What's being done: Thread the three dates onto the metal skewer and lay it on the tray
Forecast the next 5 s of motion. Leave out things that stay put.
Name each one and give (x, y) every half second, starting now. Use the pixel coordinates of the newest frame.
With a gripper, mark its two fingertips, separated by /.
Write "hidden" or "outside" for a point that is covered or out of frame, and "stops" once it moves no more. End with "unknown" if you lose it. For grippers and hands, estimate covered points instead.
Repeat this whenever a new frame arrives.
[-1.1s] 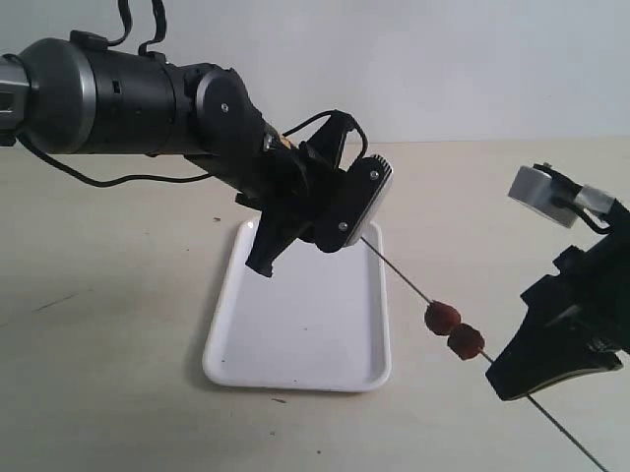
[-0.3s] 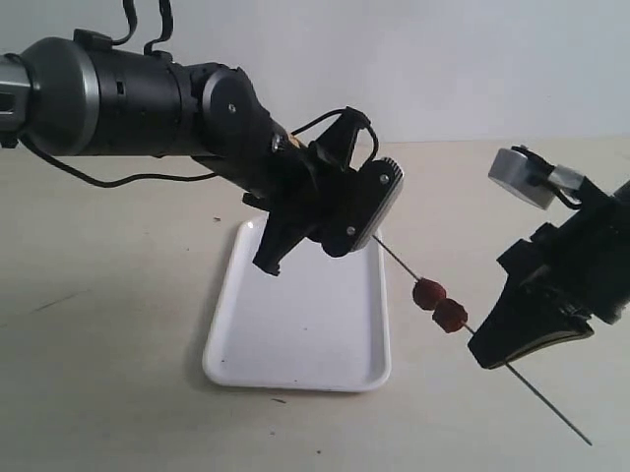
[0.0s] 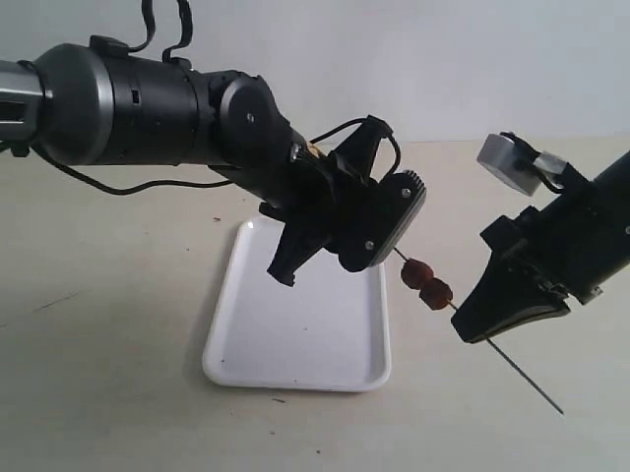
thin metal skewer: (448, 303) (424, 254) (424, 251) (428, 244) (440, 232) (431, 217) (390, 221) (320, 287) (305, 305) (305, 314) (298, 314)
dark red date: (436, 293) (413, 246) (412, 244) (418, 237) (433, 228) (425, 213) (398, 209) hidden hidden hidden hidden
dark red date: (416, 274) hidden hidden hidden (422, 211) (416, 195) (383, 197) (321, 250) hidden hidden hidden
dark red date: hidden hidden hidden hidden (411, 196) (408, 179) (377, 179) (320, 234) hidden hidden hidden
robot's left gripper: (387, 222)/(370, 248) (397, 209)/(380, 236) (399, 209)/(381, 236) (415, 141)/(394, 222) (332, 102)/(349, 165) (274, 196)/(275, 196) (186, 224)/(187, 224) (109, 263)/(110, 263) (108, 289)/(109, 289) stops
robot's right gripper: (455, 339)/(456, 339) (429, 286)/(430, 286) (428, 283)/(429, 283) (438, 280)/(439, 280) (445, 271)/(446, 271) (440, 247)/(441, 247) (389, 247)/(390, 247) (320, 314)/(322, 314) (300, 322)/(302, 322) (306, 346)/(308, 346) (288, 340)/(322, 346)

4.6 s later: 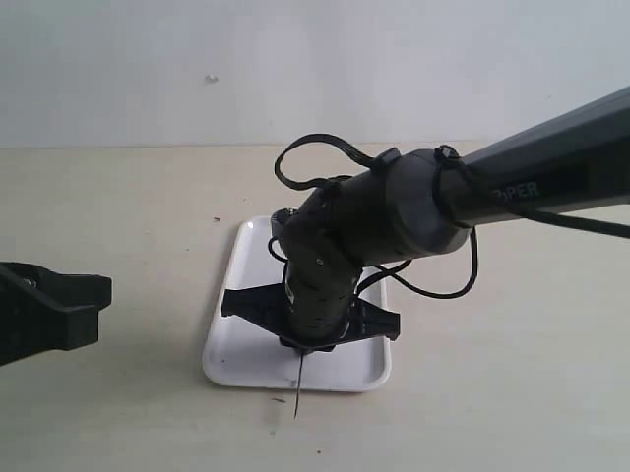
thin metal skewer: (305, 316) (296, 313) (286, 310) (281, 309) stops
robot's left gripper: (107, 292)/(108, 292) (107, 293)/(108, 293) (107, 292)/(108, 292) (100, 281)/(101, 281) outside outside outside outside outside outside outside
robot's right gripper: (305, 346)/(308, 346) (287, 340)/(323, 346) (276, 309)/(325, 316) (366, 250)/(368, 249) (439, 294)/(440, 294) (468, 271)/(469, 271) outside outside outside stops

